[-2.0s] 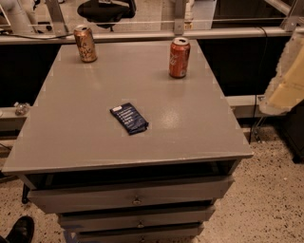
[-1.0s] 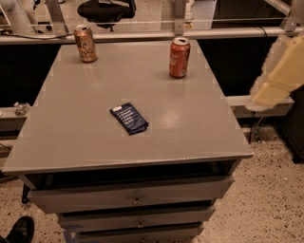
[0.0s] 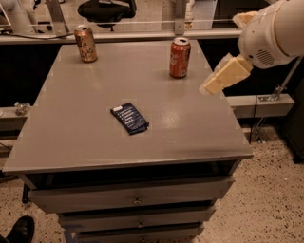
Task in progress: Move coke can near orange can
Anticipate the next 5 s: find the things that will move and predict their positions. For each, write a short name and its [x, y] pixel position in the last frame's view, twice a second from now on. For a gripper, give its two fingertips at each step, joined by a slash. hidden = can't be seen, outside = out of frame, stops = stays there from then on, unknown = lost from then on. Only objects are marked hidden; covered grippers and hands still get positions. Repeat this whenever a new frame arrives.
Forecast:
red coke can: [180, 58] [180, 58] [180, 58] [180, 58] [180, 58] [180, 58] [180, 58] [181, 53] [180, 48] [170, 35] [163, 36]
robot gripper with yellow fingers: [201, 90]/[235, 19] [200, 85]/[237, 29] [199, 85]/[237, 36] [192, 82]/[230, 43] [183, 76]/[221, 50] [175, 74]/[210, 53] [170, 69]/[196, 54] [172, 63]/[187, 54] [171, 59]/[185, 49] [162, 46]/[175, 37] [155, 47]/[168, 37]

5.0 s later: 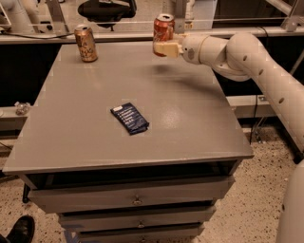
red coke can: [163, 36] [147, 38] [130, 40] [117, 41] [109, 40] [106, 42] [104, 43] [105, 44] stops
robot gripper with yellow fingers: [155, 47]/[168, 37] [140, 49]/[151, 38] [125, 51]/[135, 40] [112, 52]/[121, 41] [104, 51]/[114, 40] [101, 53]/[111, 41] [99, 54]/[109, 42] [99, 55]/[111, 43] [96, 59]/[115, 41] [99, 61]/[123, 38] [117, 58]/[142, 31]

